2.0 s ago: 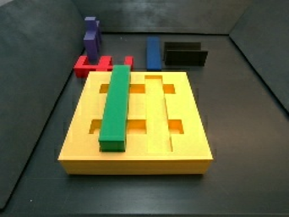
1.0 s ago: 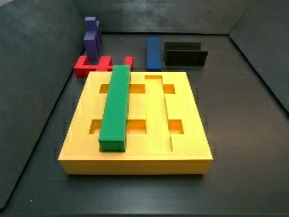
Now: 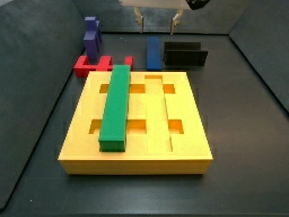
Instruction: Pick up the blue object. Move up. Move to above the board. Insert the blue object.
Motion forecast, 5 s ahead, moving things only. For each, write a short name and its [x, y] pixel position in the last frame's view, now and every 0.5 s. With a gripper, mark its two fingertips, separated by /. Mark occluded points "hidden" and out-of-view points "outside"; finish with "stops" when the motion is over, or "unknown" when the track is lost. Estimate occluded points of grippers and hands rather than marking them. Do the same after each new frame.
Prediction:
blue rectangular bar: [154, 54] [154, 54] [154, 54] [153, 54] [152, 54] [151, 54] [151, 54] [151, 54] [150, 54] [148, 54] [146, 53]
robot gripper: [142, 33]/[172, 34] [144, 40]/[173, 43] [136, 46]/[164, 49] [131, 51]/[159, 53] [131, 52]/[158, 55] [130, 55]/[158, 57] [130, 57]/[158, 60] [130, 57]/[158, 60] [132, 57]/[158, 59] [135, 57]/[156, 58] [139, 57]/[154, 56]

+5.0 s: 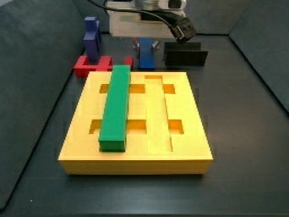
blue rectangular bar: [146, 53] [149, 52] [150, 42] [151, 13] hidden hidden hidden hidden hidden [180, 63] [174, 75]
robot gripper: [139, 57]/[154, 56] [140, 55]/[156, 55] [141, 45]/[157, 45] [141, 15]/[159, 15] outside outside outside outside outside [160, 60]/[189, 59] [156, 72]/[183, 71]

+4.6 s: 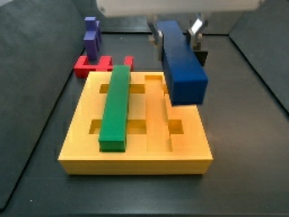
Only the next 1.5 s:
blue rectangular bar: [180, 63] [172, 79] [165, 94] [159, 106]
robot gripper: [160, 60]/[189, 59] [155, 75]/[182, 74] [150, 90]/[175, 89] [146, 102]/[170, 101]

